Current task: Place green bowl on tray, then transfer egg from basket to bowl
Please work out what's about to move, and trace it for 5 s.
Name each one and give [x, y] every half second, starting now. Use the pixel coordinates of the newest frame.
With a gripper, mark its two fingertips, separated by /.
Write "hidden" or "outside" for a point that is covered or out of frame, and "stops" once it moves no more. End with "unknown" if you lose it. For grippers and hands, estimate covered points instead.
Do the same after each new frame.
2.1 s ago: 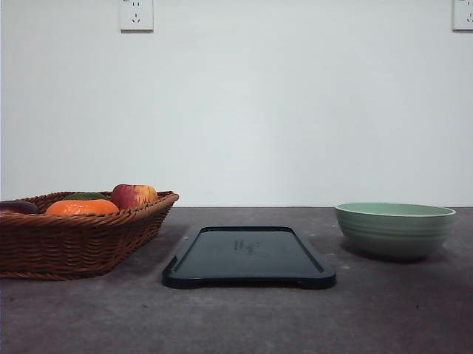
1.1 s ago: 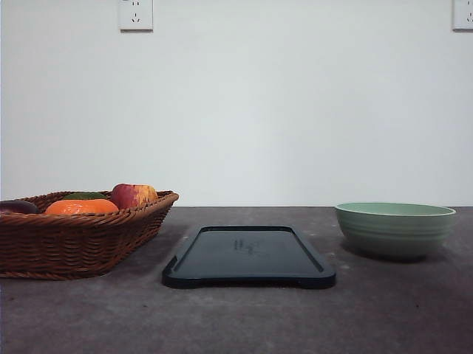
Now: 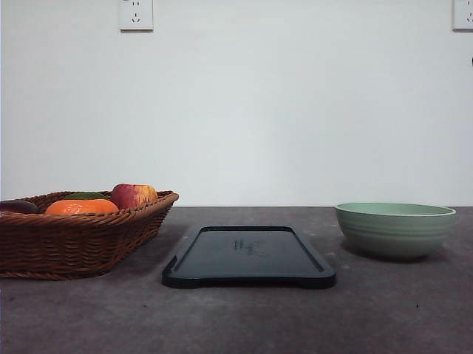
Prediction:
green bowl: [395, 230] [395, 230] [395, 230] [395, 230] [395, 230] [395, 230] [388, 213] [367, 163] [332, 172] [290, 197] [248, 221]
robot's right gripper: outside [472, 96]/outside [461, 97]/outside [452, 98]/outside [430, 160]/[459, 165] [427, 215]/[455, 220] [445, 225]/[445, 225] [414, 153]/[415, 153] [305, 141]/[305, 141] [274, 194]/[274, 194] [270, 214]/[289, 217]

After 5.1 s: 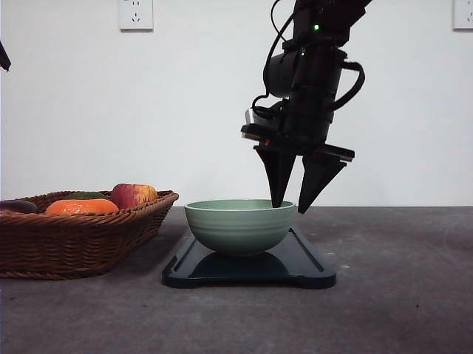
robot's left gripper: outside outside outside outside outside/[17, 57] [67, 114]/[93, 110] [80, 190]/[106, 191] [81, 230]/[107, 231] [86, 232]/[98, 233] [84, 220]/[97, 221] [139, 115]/[151, 111]
robot's right gripper: [272, 213]/[291, 216] [264, 148]/[282, 152] [280, 135]/[298, 140] [354, 157]/[375, 162] [383, 151]/[402, 155] [382, 150]/[402, 155] [382, 150]/[402, 154] [380, 148]/[400, 152] stops

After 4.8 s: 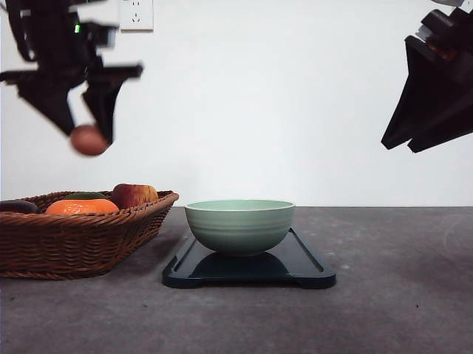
brown egg: [89, 140] [197, 91] [240, 174] [240, 210] [242, 214] hidden hidden hidden hidden hidden hidden
robot's left gripper: [90, 151]/[103, 151] [202, 94]/[213, 88] [245, 176]/[258, 174] [246, 217]/[259, 216] [248, 232]/[262, 232] [240, 239]/[266, 240] [245, 170]/[271, 168] [211, 115]/[235, 110] [109, 109]/[135, 103] [7, 131]/[37, 125] [15, 128]/[15, 128]
robot's right gripper: [380, 147]/[399, 151] [377, 143]/[396, 148] [377, 143]/[396, 148] [377, 143]/[396, 148] [377, 143]/[396, 148] [377, 143]/[396, 147] [377, 143]/[396, 148] [377, 143]/[396, 148] [373, 142]/[392, 147] [373, 142]/[392, 147] [387, 151]/[388, 151]

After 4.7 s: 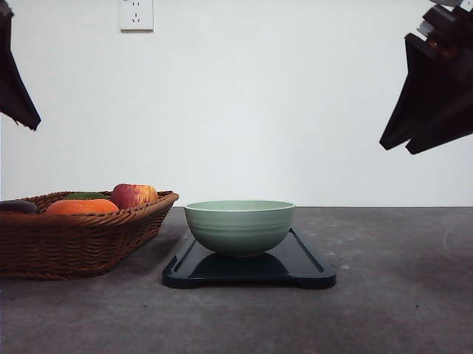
robot's left gripper: [1, 131]/[31, 125] [15, 128]/[15, 128] [4, 118]/[4, 118] outside outside stops
robot's right gripper: [378, 147]/[397, 152] [386, 150]/[387, 151] [385, 150]/[386, 150] [385, 150]/[386, 150] [385, 150]/[386, 150] [385, 150]/[386, 150] [402, 149]/[403, 149] outside outside stops

